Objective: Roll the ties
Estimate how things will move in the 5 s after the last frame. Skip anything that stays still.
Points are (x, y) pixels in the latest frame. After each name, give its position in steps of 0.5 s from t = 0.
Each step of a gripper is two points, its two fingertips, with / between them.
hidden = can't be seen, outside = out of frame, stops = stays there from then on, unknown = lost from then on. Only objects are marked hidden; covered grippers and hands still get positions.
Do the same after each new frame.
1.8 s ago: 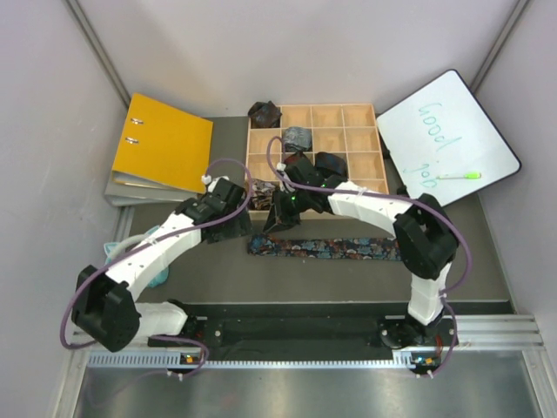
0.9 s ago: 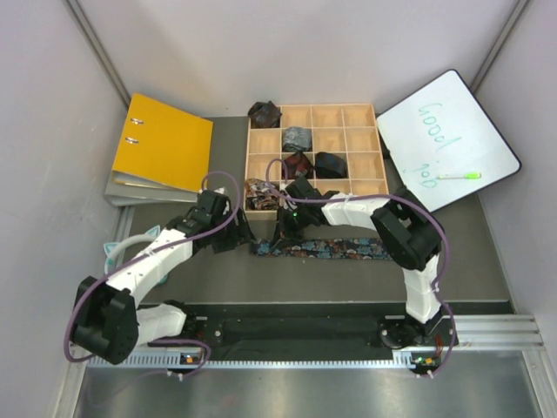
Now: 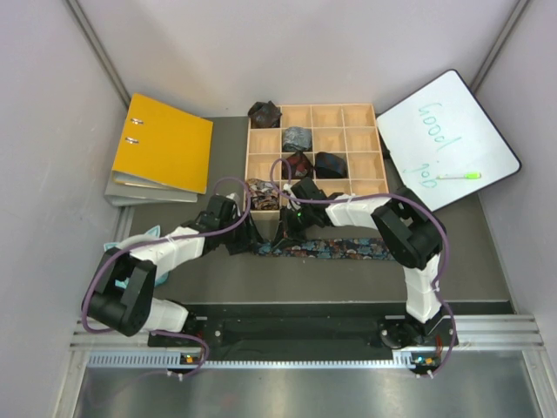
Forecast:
robot's left gripper: (251, 249)/(265, 243) (259, 248)/(262, 247) (251, 240)/(254, 239) (244, 240)/(248, 240) (249, 240)/(252, 240) (259, 239)/(263, 239) (272, 242)/(276, 242) (269, 242)/(280, 242) (257, 238)/(281, 239) (228, 231)/(253, 227) (221, 242)/(245, 236)
robot's right gripper: (273, 247)/(273, 247) (273, 247)/(273, 247) (276, 243)/(277, 243) (273, 240)/(274, 240) (260, 245)/(260, 245) (263, 243)/(264, 243) (278, 247)/(279, 248) (300, 245)/(301, 245) (300, 241)/(301, 242) (275, 229)/(277, 229) (270, 238)/(271, 239)

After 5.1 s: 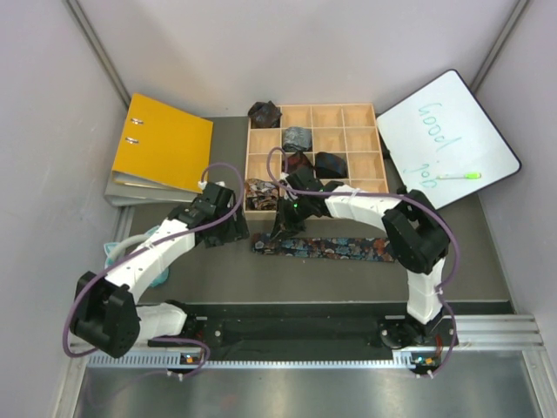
dark floral tie: (328, 248) (330, 248) (331, 248) (331, 248) (326, 247) (312, 244) (307, 244) (309, 244) (311, 244) (315, 245) (316, 245)
robot's left gripper: (224, 242)/(247, 236) (242, 242)/(263, 235) (253, 247)/(270, 241) (262, 250)/(274, 245) (266, 248)/(269, 247) (241, 240)/(245, 239) (242, 235)/(246, 235) (248, 234)/(252, 234) (256, 234)/(260, 236) (260, 236)/(263, 238) (266, 239)/(274, 244)
robot's right gripper: (271, 239)/(272, 239) (278, 245)/(279, 245) (280, 244)/(281, 244) (280, 244)/(281, 244) (280, 243)/(280, 243) (280, 238)/(281, 238) (289, 248)/(290, 249) (309, 246)/(310, 247) (320, 245)/(321, 246) (330, 244)/(331, 245) (338, 247)/(339, 248)

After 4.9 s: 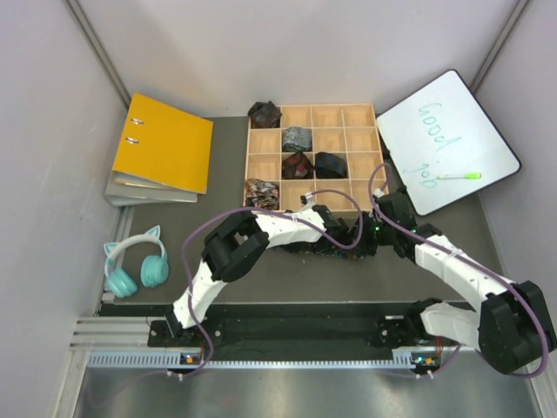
robot's left gripper: (264, 237)/(270, 240) (269, 240)/(283, 248) (271, 234)/(293, 239) (238, 231)/(260, 228) (239, 234)/(259, 229) (250, 241)/(268, 237) (259, 236)/(271, 233) (260, 241)/(270, 238) (251, 247)/(266, 242) (253, 245)/(266, 241) (261, 239)/(261, 239)
robot's right gripper: (336, 247)/(337, 247) (337, 245)/(338, 246) (333, 236)/(334, 237) (297, 231)/(303, 234) (283, 232)/(290, 236) (284, 237)/(288, 239) (282, 236)/(286, 238) (282, 236)/(285, 237) (281, 236)/(285, 237) stops

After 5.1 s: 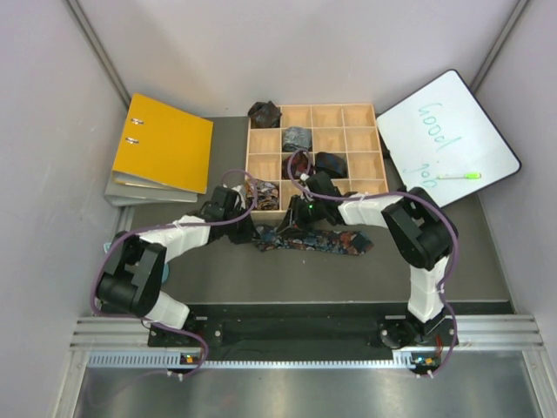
dark floral tie: (313, 240) (295, 240) (285, 242) (285, 243) stops
robot's left gripper: (259, 239)/(259, 239) (241, 239)/(242, 238) (235, 233)/(235, 233) (237, 235)/(238, 236) (251, 238)/(252, 239) (256, 237)/(268, 246) (265, 235)/(286, 243) (257, 247)/(257, 247) (247, 262)/(247, 262) (254, 260)/(254, 260) (254, 254)/(254, 254)
robot's right gripper: (277, 233)/(281, 235) (281, 229)/(289, 231) (301, 238)/(311, 241) (318, 238)/(327, 243) (325, 238)/(334, 243) (331, 239)/(340, 244) (332, 233)/(342, 238) (302, 210)/(313, 213) (261, 210)/(268, 210) (258, 218)/(264, 217) (258, 229)/(264, 229)

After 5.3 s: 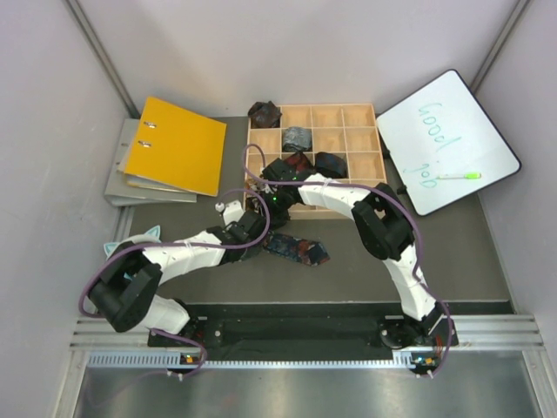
robot's left gripper: (252, 249)/(252, 249) (249, 247)/(250, 247) (235, 242)/(239, 240) (237, 225)/(242, 223) (237, 226)/(243, 224) (243, 233)/(253, 229) (248, 236)/(258, 232) (249, 241)/(259, 237) (246, 248)/(260, 241) (240, 247)/(254, 240) (235, 230)/(249, 224)
robot's right gripper: (259, 232)/(265, 232) (261, 231)/(268, 231) (271, 214)/(280, 215) (252, 233)/(258, 234) (257, 241)/(263, 242) (263, 246)/(269, 246) (265, 246)/(270, 246) (268, 245)/(274, 246) (272, 244)/(277, 245) (273, 241)/(279, 241) (265, 257)/(265, 257)

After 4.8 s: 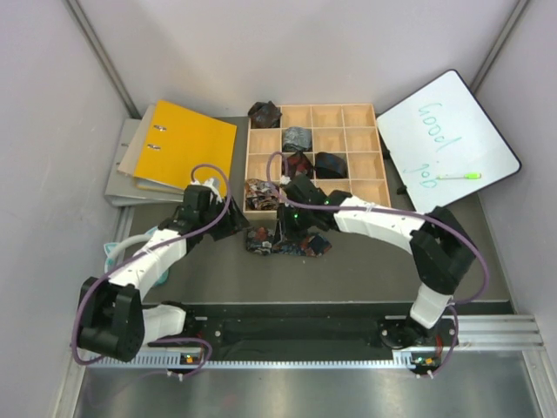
robot's right gripper: (274, 245)/(276, 245) (261, 254)/(261, 254) (260, 248)/(260, 248) (262, 254)/(262, 254) (266, 246)/(266, 246) (267, 237)/(267, 237) (264, 242)/(264, 242) (274, 220)/(274, 220) (272, 237)/(272, 237) (273, 236)/(273, 236) (261, 224)/(263, 225)

